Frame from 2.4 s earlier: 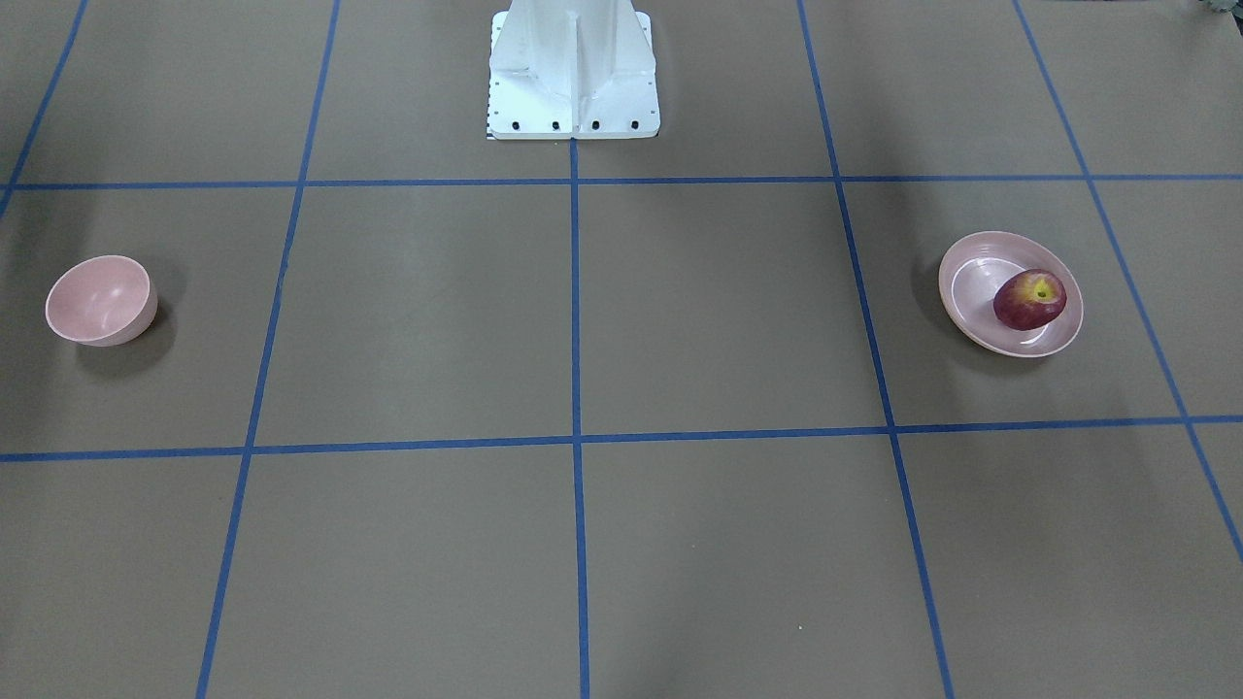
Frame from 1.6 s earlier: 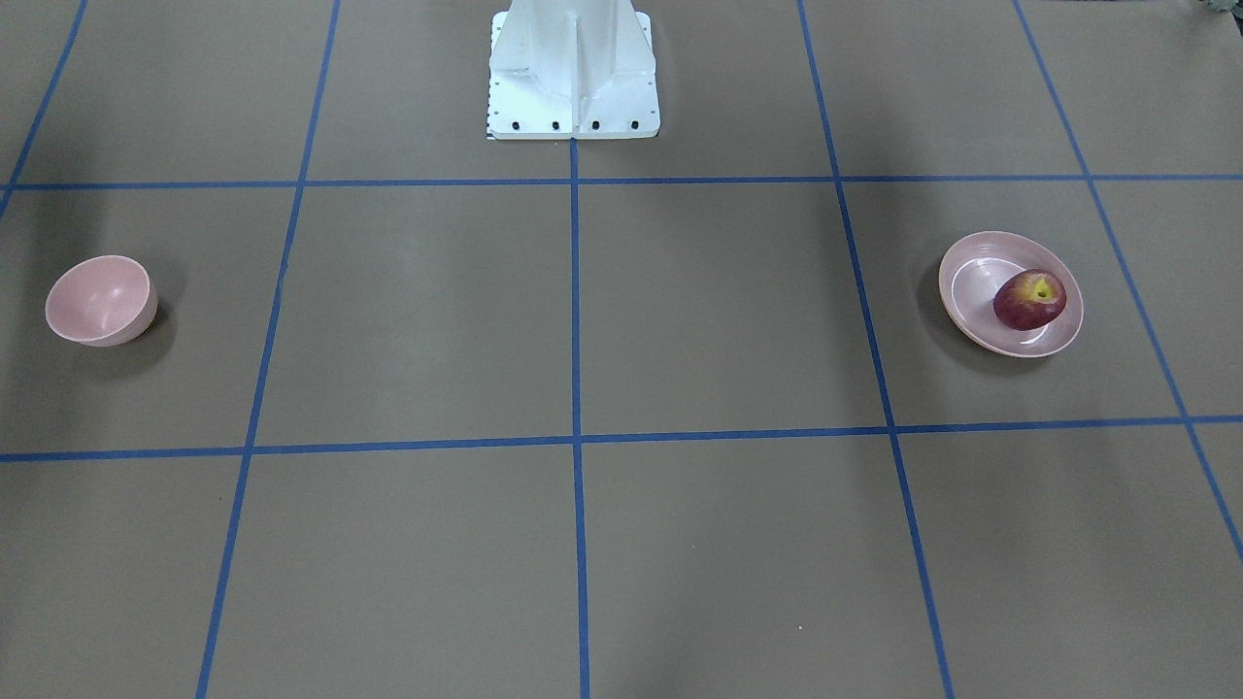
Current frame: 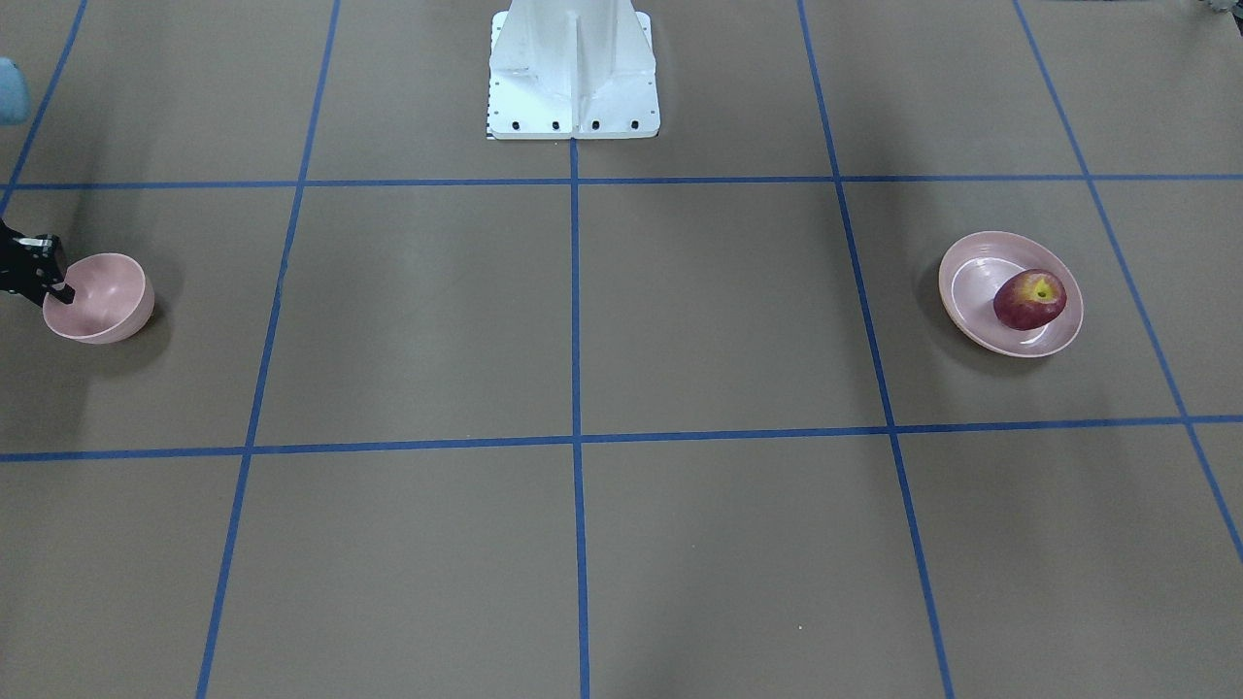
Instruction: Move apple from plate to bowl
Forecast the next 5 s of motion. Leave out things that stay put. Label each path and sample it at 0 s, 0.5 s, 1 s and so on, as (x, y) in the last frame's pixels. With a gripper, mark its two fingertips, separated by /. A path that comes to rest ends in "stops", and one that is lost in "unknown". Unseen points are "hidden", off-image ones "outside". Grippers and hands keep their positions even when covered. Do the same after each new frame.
small pink bowl: (99, 297) (128, 299) (249, 307) (379, 312) (486, 300) (551, 296) (571, 302) (586, 307) stops
robot's right gripper: (76, 295)/(45, 301) (87, 305)/(85, 306) (200, 331)/(197, 331) (350, 319)/(347, 319) (463, 304)/(460, 304) (523, 296)/(520, 296) (544, 304)/(541, 304) (543, 304)/(540, 304) (552, 311)/(512, 308) (496, 338)/(425, 333) (266, 377)/(185, 383)

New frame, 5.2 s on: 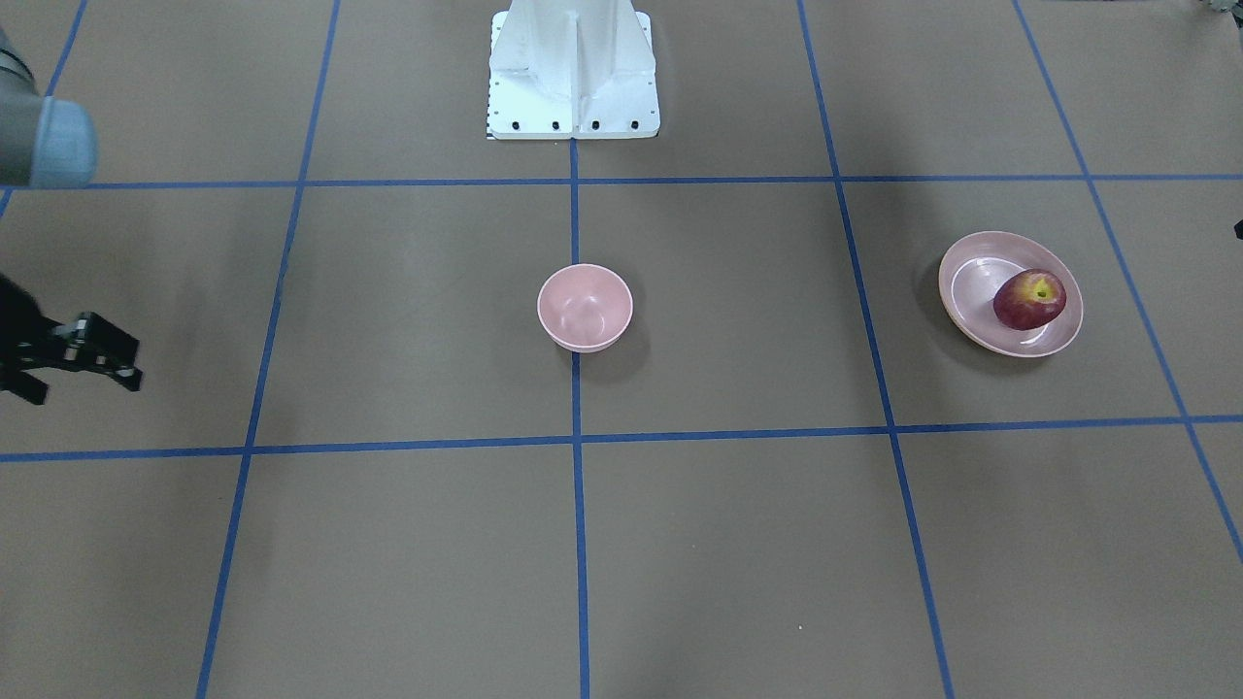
red apple: (1029, 299) (1029, 299) (1029, 299) (1029, 299) (1029, 299) (1029, 299) (1029, 299) (1029, 299) (1020, 298) (987, 297) (887, 297)
robot's left gripper: outside/(1238, 236) (1215, 302)/(1139, 277) (1128, 319)/(1058, 293) (1084, 317)/(1018, 291) (1072, 313)/(1007, 289) (1066, 310)/(1003, 287) (1062, 313)/(1000, 290) (1060, 314)/(999, 292) (1049, 315)/(997, 296) (1026, 312)/(972, 289) (936, 322)/(881, 304)
robot's right gripper: (145, 379)/(58, 392) outside outside stops

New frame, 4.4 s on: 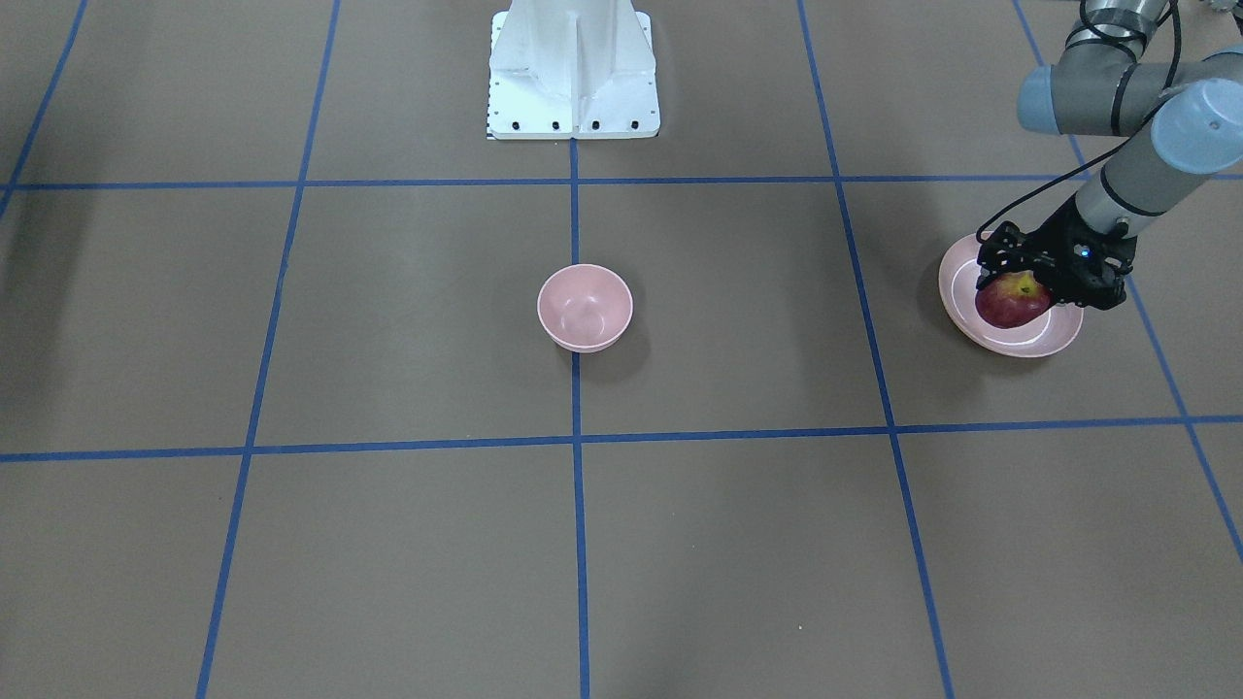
red apple: (1012, 297) (912, 297) (813, 297) (727, 298) (657, 300) (586, 303) stops
robot's left gripper: (1034, 312)/(981, 290) (964, 321)/(909, 302) (845, 313)/(790, 297) (739, 288)/(682, 278) (646, 280)/(587, 278) (611, 298)/(552, 298) (614, 311)/(556, 311) (612, 309)/(555, 309) (616, 315)/(552, 312) (632, 303)/(562, 299) (767, 271)/(695, 257)

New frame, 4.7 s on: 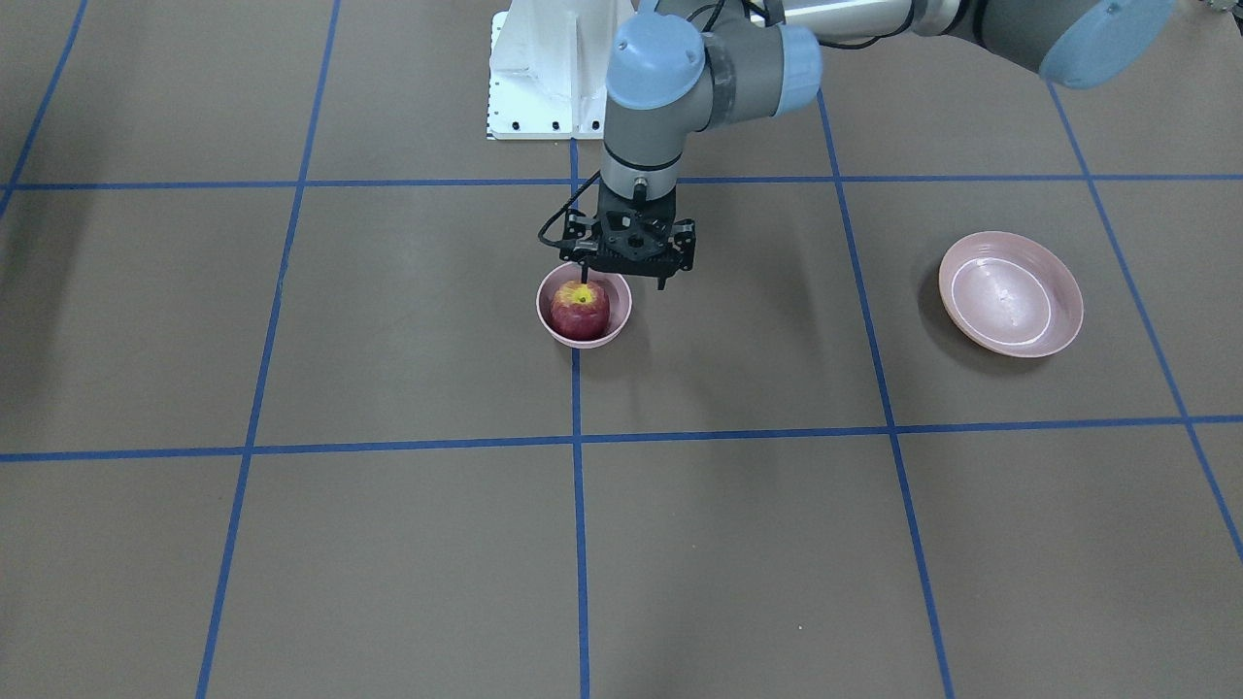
robot's left gripper: (660, 290)/(590, 283) (826, 271)/(752, 255) (1042, 270)/(962, 253) (1229, 244)/(1146, 226) outside outside stops

